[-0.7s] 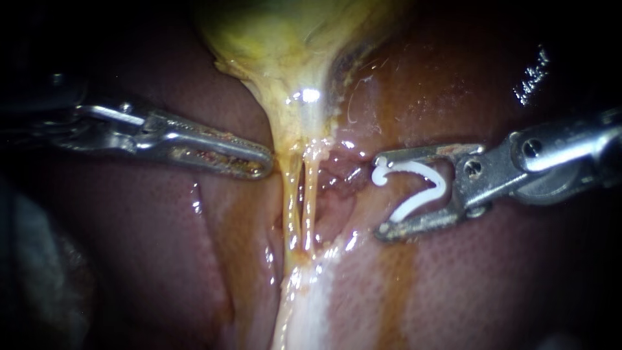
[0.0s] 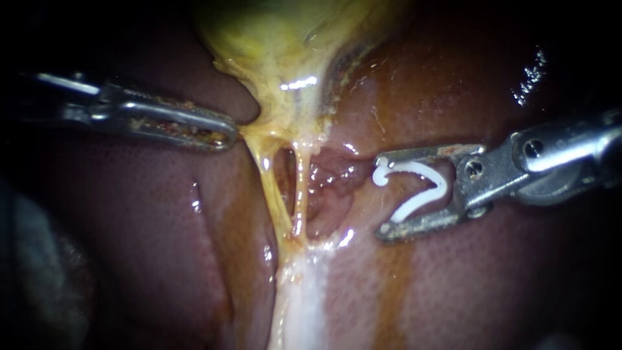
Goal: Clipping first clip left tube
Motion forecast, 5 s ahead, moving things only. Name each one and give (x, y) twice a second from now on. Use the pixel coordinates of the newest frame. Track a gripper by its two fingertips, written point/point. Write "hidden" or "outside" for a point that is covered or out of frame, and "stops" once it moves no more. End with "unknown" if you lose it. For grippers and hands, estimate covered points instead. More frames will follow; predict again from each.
white surgical clip: (412, 189) (378, 193) (345, 198) (314, 204) (303, 212) (307, 208) (299, 210) (278, 225) (257, 241) (246, 254) (246, 256)
yellow tissue tube: (273, 197) (269, 196) (265, 194) (262, 192) (260, 190) (263, 190) (262, 191) (256, 195) (250, 200) (244, 205) (244, 207)
left gripper: (240, 131)/(237, 140) (233, 126)/(231, 134) (227, 120)/(224, 128) (221, 116)/(218, 123) (221, 116)/(218, 124) (221, 117)/(218, 125) (221, 119)/(218, 127) (221, 120)/(218, 128) (221, 120)/(218, 129) stops
right gripper: (376, 160)/(377, 233) (343, 166)/(340, 238) (310, 171)/(303, 242) (281, 178)/(271, 247) (272, 190)/(263, 253) (277, 186)/(263, 249) (269, 189)/(258, 251) (247, 204)/(238, 265) (224, 219)/(218, 280) (210, 235)/(207, 297) (209, 239)/(205, 297)

